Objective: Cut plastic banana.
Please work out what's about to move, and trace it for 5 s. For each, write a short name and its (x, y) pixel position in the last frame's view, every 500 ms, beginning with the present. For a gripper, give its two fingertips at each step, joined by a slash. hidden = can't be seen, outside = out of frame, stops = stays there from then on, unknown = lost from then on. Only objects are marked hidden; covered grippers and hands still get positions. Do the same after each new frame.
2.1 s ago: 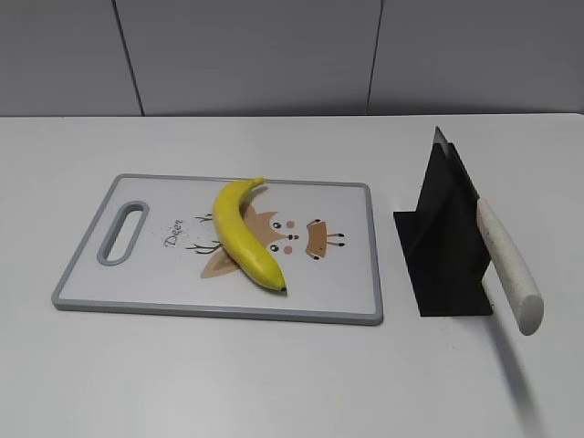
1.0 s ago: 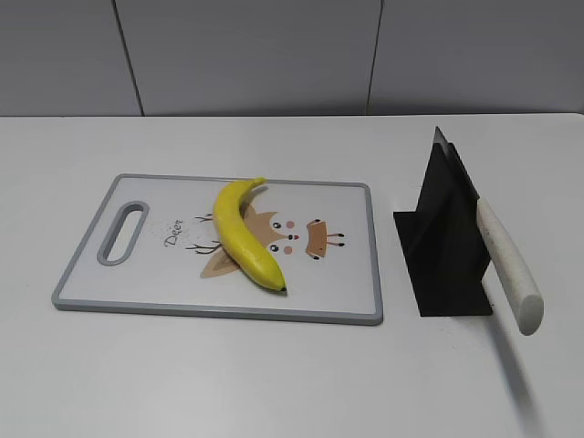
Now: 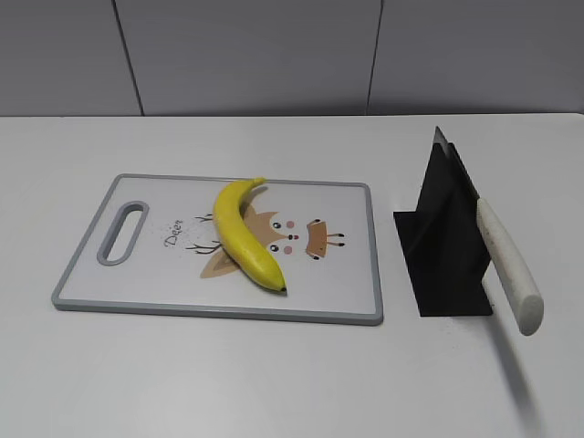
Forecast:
knife with white handle: (485, 228) (485, 228) (485, 228) (485, 228) (485, 228) (486, 228) (489, 223) (497, 205) (506, 187) (452, 133) (392, 97)
robot's right gripper: outside outside outside outside (527, 254)/outside (475, 293)/(528, 287) (483, 295)/(504, 294) (496, 273)/(518, 272) (527, 225)/(550, 223) (507, 148)/(525, 140) (426, 115)/(437, 103)

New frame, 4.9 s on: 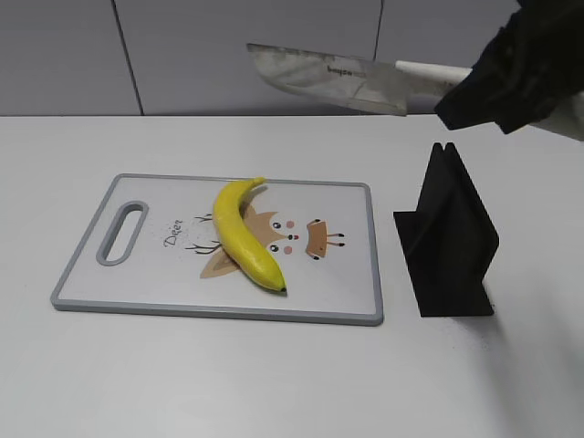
knife with white handle: (411, 91) (331, 113) (265, 128) (241, 122) (237, 130) (237, 136) (245, 148) (257, 176) (268, 203) (269, 198) (272, 185)
robot's left gripper: outside outside (46, 94)/(59, 147) (142, 113)/(141, 156) (144, 135)/(144, 149) (140, 144)/(140, 145) (147, 154)/(147, 155) (169, 170)/(169, 170) (190, 211)/(190, 212) (191, 209)/(191, 209) (183, 186)/(183, 186)
robot's right gripper: (444, 111)/(456, 99) (382, 120)/(387, 106) (320, 133)/(320, 119) (297, 122)/(298, 109) (297, 126)/(297, 114) (294, 134)/(295, 123) (297, 145)/(298, 133) (322, 184)/(322, 173) (330, 225)/(330, 214) (331, 219)/(331, 209) (332, 194)/(331, 184)

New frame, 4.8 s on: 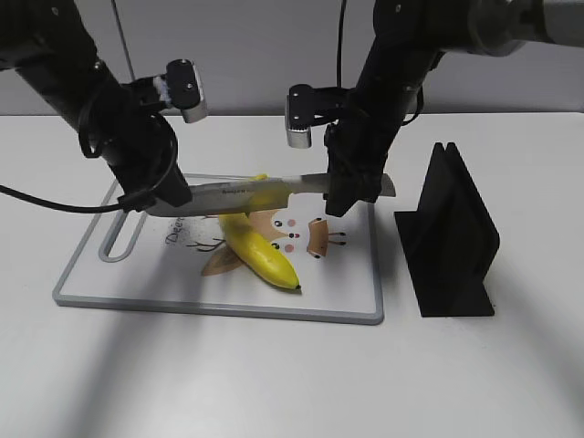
knife with white handle: (269, 193) (278, 169) (291, 147) (318, 115) (353, 53) (437, 45) (495, 68) (506, 123) (507, 138) (510, 137) (500, 157)
robot's left gripper: (186, 199)/(186, 200) (176, 161)/(176, 162) (173, 133)/(177, 178) (123, 61)/(151, 108) (18, 64)/(68, 101) outside outside outside outside stops
robot's right gripper: (332, 209)/(332, 199) (336, 168)/(336, 157) (348, 161)/(346, 150) (358, 117)/(359, 106) (373, 57)/(382, 48) (416, 13)/(433, 10) (512, 80)/(534, 77) (512, 147)/(534, 146) (510, 156)/(532, 156) (517, 152)/(539, 152) (497, 175)/(518, 175)

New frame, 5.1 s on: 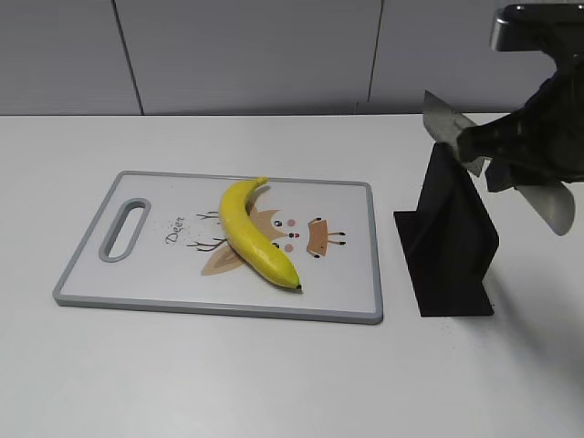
knife with white handle: (497, 162) (489, 188) (482, 195) (478, 209) stops
robot's right gripper: (494, 178)/(515, 178) (484, 204)/(504, 204) (474, 227)/(493, 228) (462, 247)/(527, 244) (476, 233)/(543, 226) (575, 286)/outside outside outside stops

